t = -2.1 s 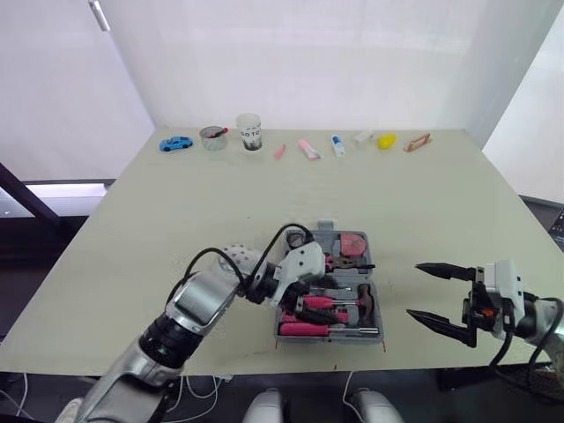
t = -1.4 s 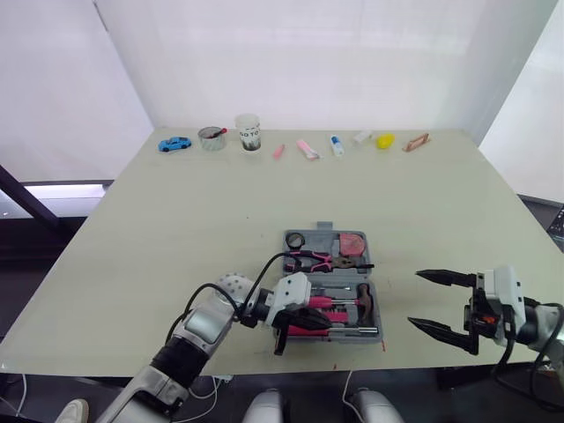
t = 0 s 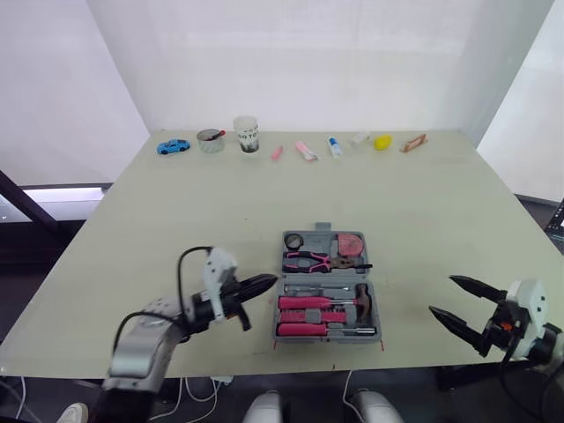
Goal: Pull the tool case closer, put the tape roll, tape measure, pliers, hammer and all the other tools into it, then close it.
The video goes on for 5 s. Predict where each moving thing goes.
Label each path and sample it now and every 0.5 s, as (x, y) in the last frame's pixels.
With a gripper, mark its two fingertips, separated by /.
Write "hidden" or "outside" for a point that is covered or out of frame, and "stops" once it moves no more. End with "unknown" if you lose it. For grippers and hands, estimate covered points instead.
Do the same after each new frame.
left gripper: (278, 278)/(271, 276) (234, 299)/(211, 285) (216, 305)/(189, 290) (225, 282)/(213, 273) (244, 272)/(239, 269) (257, 274)/(254, 271) (268, 277)/(265, 274) (274, 278)/(272, 276) (281, 279)/(279, 277) (287, 281)/(284, 278) (289, 285)/(286, 283)
right gripper: (428, 307)/(449, 277) (451, 313)/(476, 290) (468, 324)/(497, 303) (443, 304)/(460, 290) (403, 282)/(409, 277) (381, 278)/(384, 276) (367, 279)/(370, 277) (367, 279)/(370, 277) (367, 279)/(370, 277) (367, 281)/(370, 279) (367, 285)/(371, 283)

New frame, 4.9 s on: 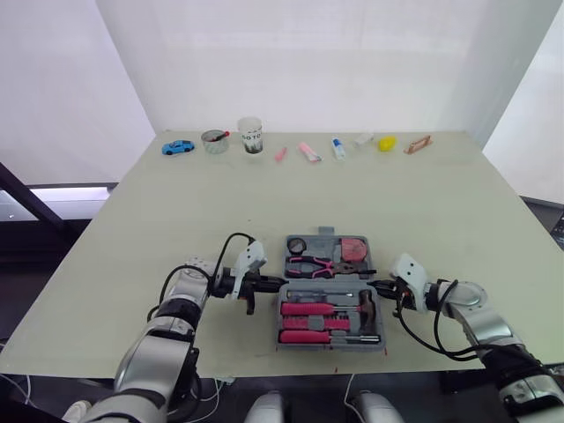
gray tool case: (330, 293) (333, 302) (331, 308) (326, 311) (324, 312) (323, 310) stops
black tape roll: (297, 246) (294, 256) (294, 259) (290, 261) (288, 261) (289, 260) (286, 259) (285, 259) (285, 259) (284, 258) (282, 254)
pink tape measure: (353, 249) (352, 256) (353, 260) (349, 262) (347, 263) (347, 262) (346, 261) (345, 261) (345, 261) (344, 259) (345, 256)
pink and black pliers: (322, 267) (322, 277) (321, 281) (317, 283) (315, 284) (316, 283) (313, 282) stops
pink-handled hammer: (330, 309) (335, 320) (332, 326) (327, 328) (325, 329) stops
pink-handled screwdriver: (328, 338) (336, 351) (331, 357) (326, 361) (324, 361) stops
left gripper: (289, 282)/(285, 280) (290, 296)/(286, 293) (288, 299)/(284, 297) (283, 302)/(280, 300) (281, 302)/(278, 300) (282, 300)/(279, 298) (255, 300)/(251, 296) (281, 307)/(277, 303) (301, 338)/(297, 332) (305, 345)/(300, 339) (305, 345)/(300, 339)
right gripper: (367, 284)/(370, 282) (370, 290)/(374, 288) (369, 297)/(372, 296) (364, 299)/(368, 298) (362, 300)/(366, 298) (373, 299)/(376, 297) (393, 280)/(399, 273) (371, 261)/(384, 248) (353, 259)/(363, 253) (341, 255)/(348, 252) (335, 247)/(339, 244)

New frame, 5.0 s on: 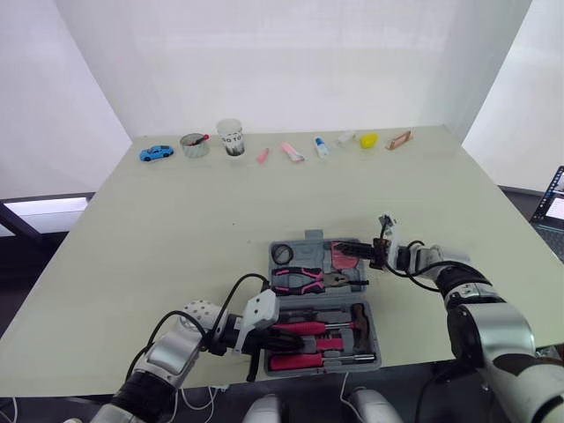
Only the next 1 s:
gray tool case: (321, 308) (322, 308) (323, 338)
left gripper: (305, 345)/(300, 339) (301, 346)/(297, 341) (228, 344)/(223, 338)
right gripper: (335, 247)/(339, 244) (348, 244)/(354, 235) (386, 303)/(382, 282)

